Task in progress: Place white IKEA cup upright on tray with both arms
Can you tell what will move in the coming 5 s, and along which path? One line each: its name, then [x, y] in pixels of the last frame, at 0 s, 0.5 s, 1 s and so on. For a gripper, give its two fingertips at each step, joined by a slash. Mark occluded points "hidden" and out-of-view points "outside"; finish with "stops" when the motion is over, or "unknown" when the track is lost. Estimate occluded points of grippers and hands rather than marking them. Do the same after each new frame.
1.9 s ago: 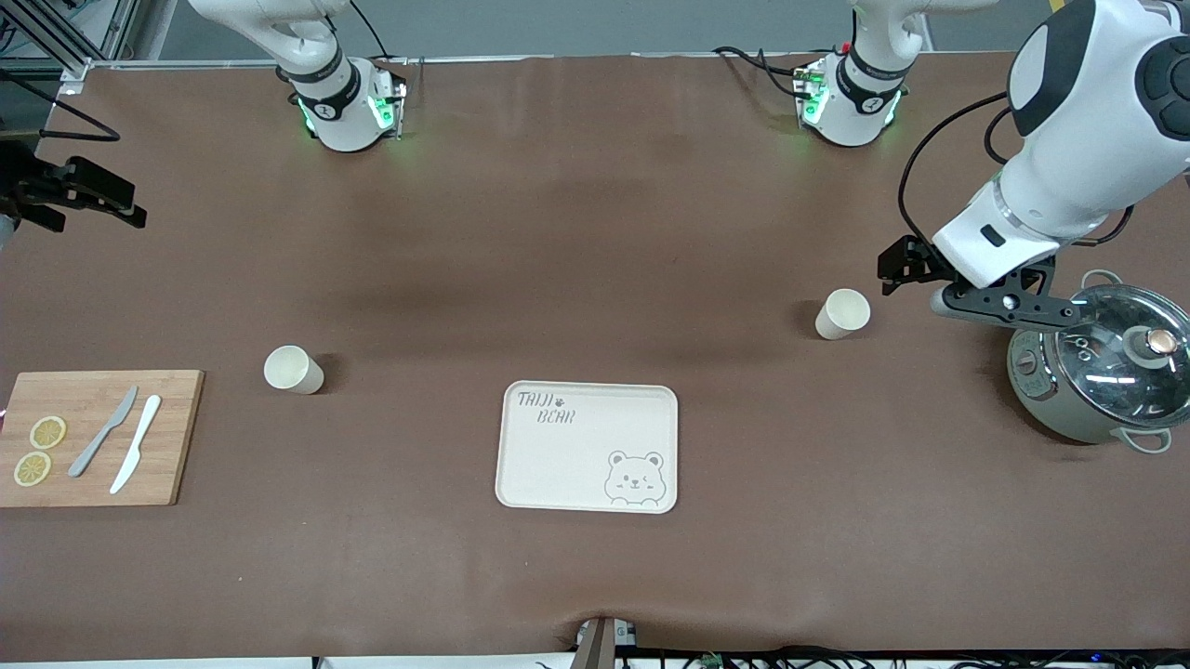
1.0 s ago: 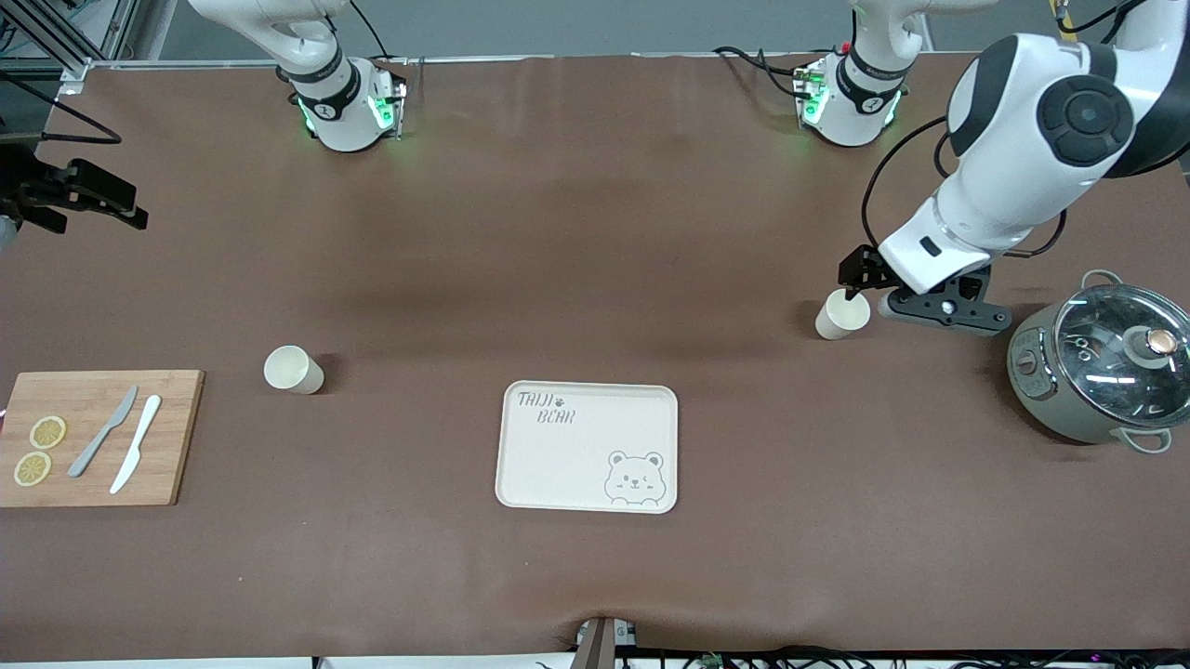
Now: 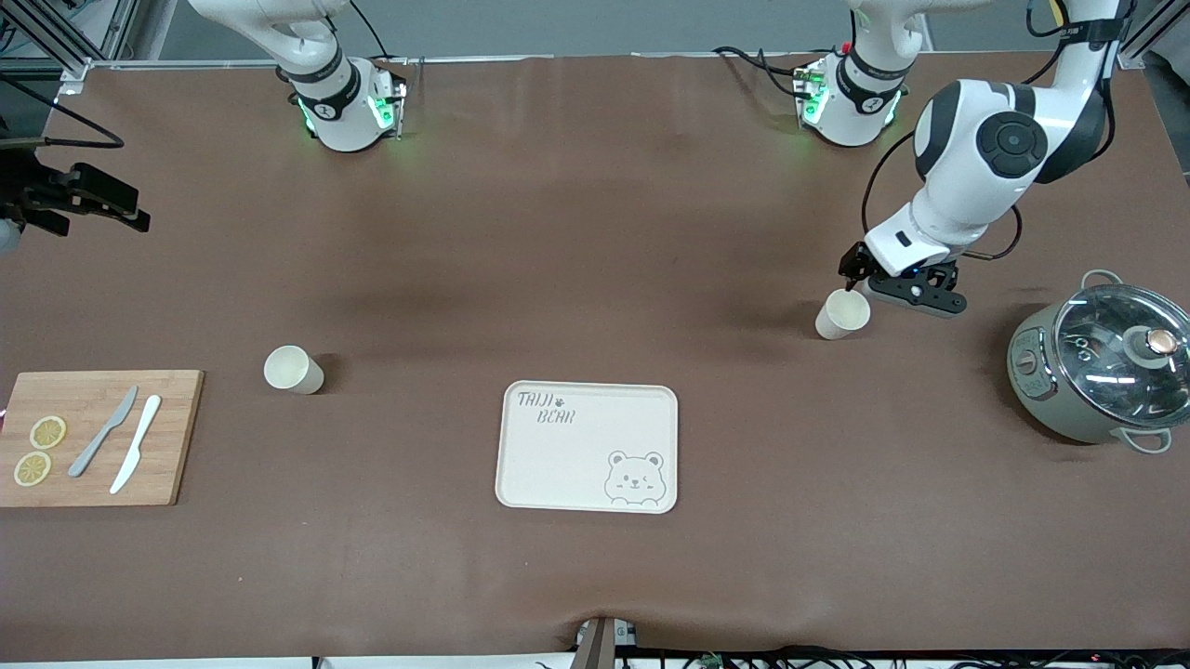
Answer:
white cup: [842, 314] [842, 314] [842, 314] [842, 314] [842, 314] [842, 318] [843, 326] [839, 330] [822, 340] [806, 350] [775, 364]
robot's left gripper: [852, 282]/[907, 297] [849, 278]/[902, 293] [872, 285]/[923, 300] [855, 305]/[903, 320] [850, 313]/[898, 329] [858, 323]/[883, 331] [863, 328]/[868, 330] [864, 334]/[868, 335] [852, 347]/[856, 349] [834, 354]/[839, 355] [796, 366]/[801, 367]
robot's right gripper: [72, 229]/[146, 225] [73, 230]/[147, 225] [86, 241]/[157, 237] [99, 256]/[168, 254] [121, 273]/[187, 271] [129, 284]/[193, 283] [126, 288]/[188, 289] [141, 300]/[201, 302] [165, 318]/[222, 320] [183, 330]/[237, 333] [197, 343]/[249, 346]

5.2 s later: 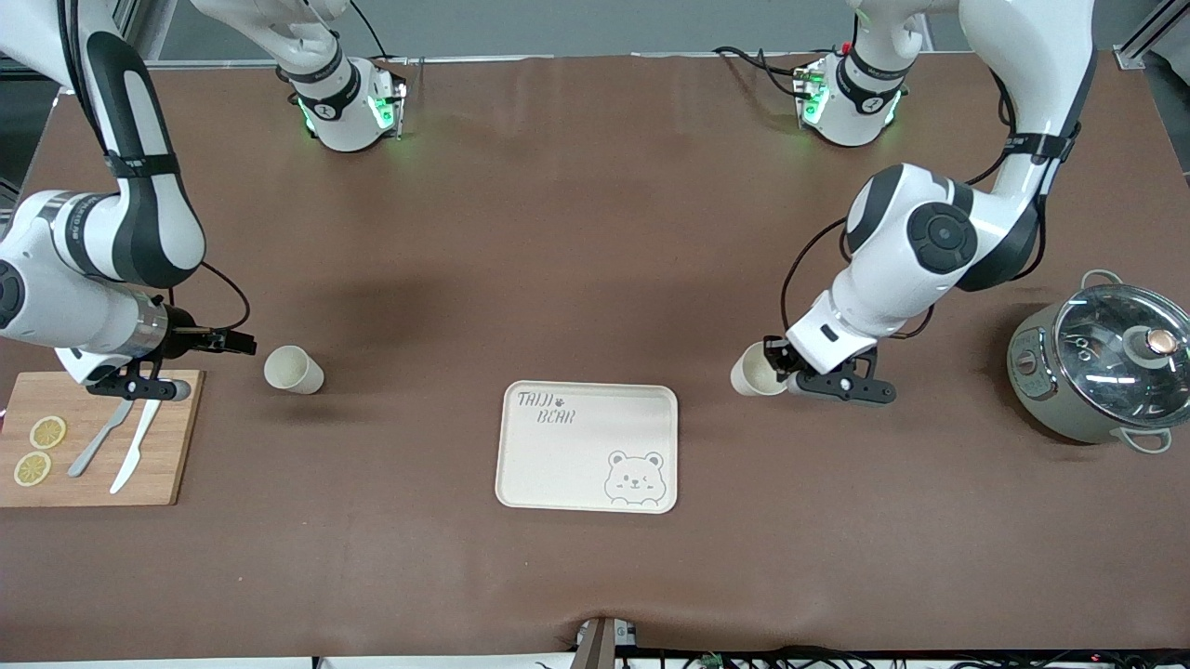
white cup: [759, 370] [713, 389] [683, 400] [660, 405] [645, 409] [641, 415] stops
robot's left gripper: [780, 374]/[785, 374] [733, 394]/[738, 394] [701, 405]/[706, 405] [680, 405]/[685, 405] [666, 406]/[671, 405] [661, 410]/[666, 409] [661, 416]/[665, 415] [661, 416]/[666, 416] [657, 418]/[668, 417] [640, 421]/[686, 419] [650, 424]/[704, 421]
robot's right gripper: [200, 345]/[251, 349] [213, 357]/[263, 360] [229, 361]/[274, 366] [250, 364]/[280, 367] [269, 368]/[278, 369] [274, 367]/[275, 368] [273, 364]/[274, 365] [265, 361]/[266, 361] [262, 360]/[263, 360] [273, 358]/[274, 358] [298, 359]/[299, 359]

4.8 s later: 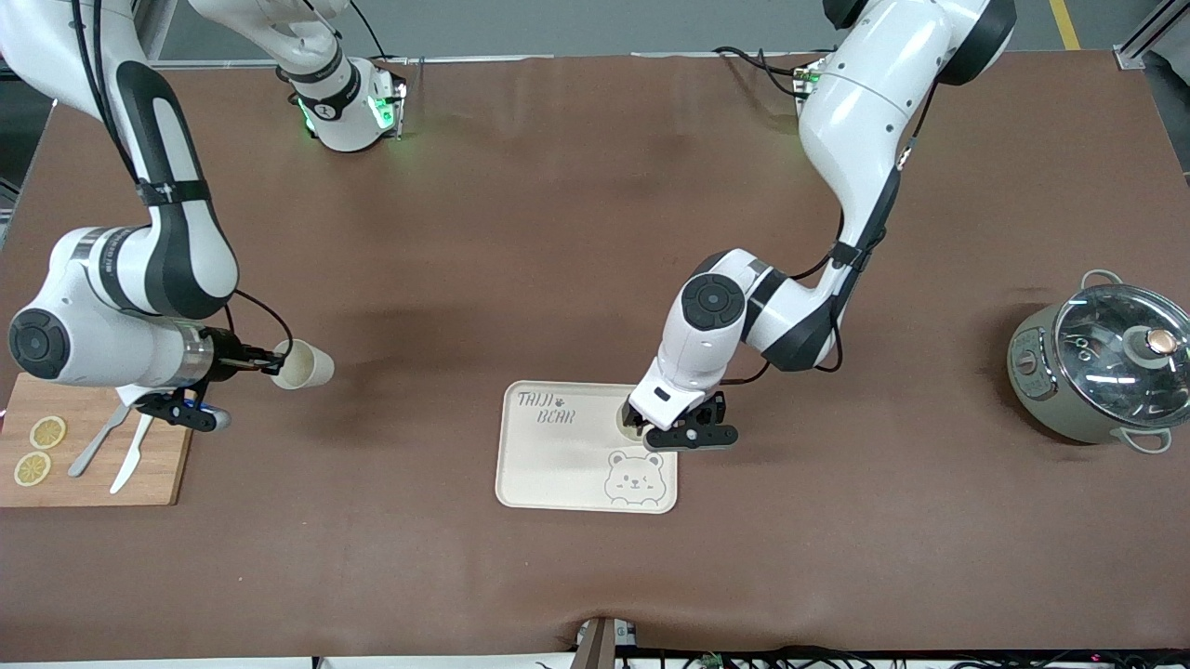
white cup: [303, 364] [337, 372] [365, 385] [398, 395] [445, 405] [478, 414] [498, 418] [510, 419] [521, 420] stops
robot's left gripper: [643, 425]/[695, 423] [678, 420]/[735, 418] [758, 395]/[821, 401] [837, 356]/[903, 368] [879, 308]/[948, 319] [874, 279]/[942, 289] [875, 267]/[942, 278] [879, 268]/[947, 278] [919, 265]/[988, 274] [935, 260]/[1008, 270] [936, 270]/[1008, 280]
robot's right gripper: [280, 359]/[282, 359] [315, 363]/[317, 363] [346, 373]/[347, 373] [381, 382]/[382, 383] [431, 391]/[432, 392] [472, 396]/[473, 397] [496, 401]/[497, 402] [508, 409]/[508, 410] [519, 405]/[520, 406] stops

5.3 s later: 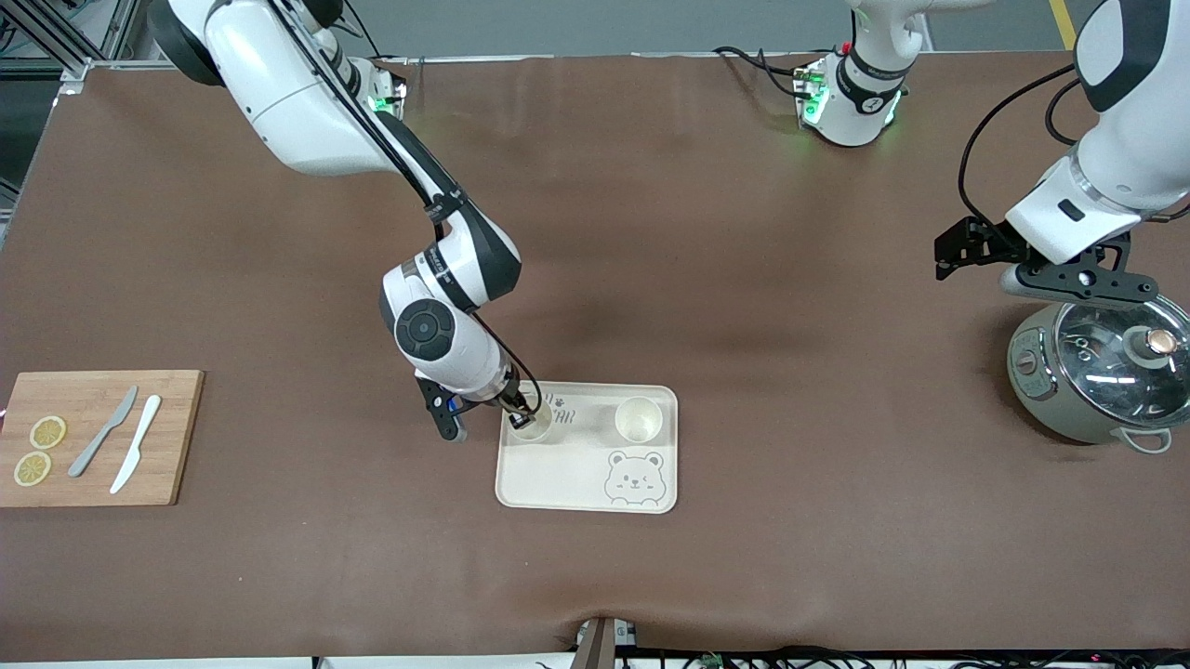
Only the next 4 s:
robot's right gripper: [515, 388]/[529, 413] [496, 367]/[522, 413] [464, 346]/[493, 394] [361, 334]/[410, 371] [306, 326]/[357, 364] [228, 287]/[294, 309] [126, 275]/[197, 283] [74, 247]/[144, 257] [79, 230]/[147, 238]

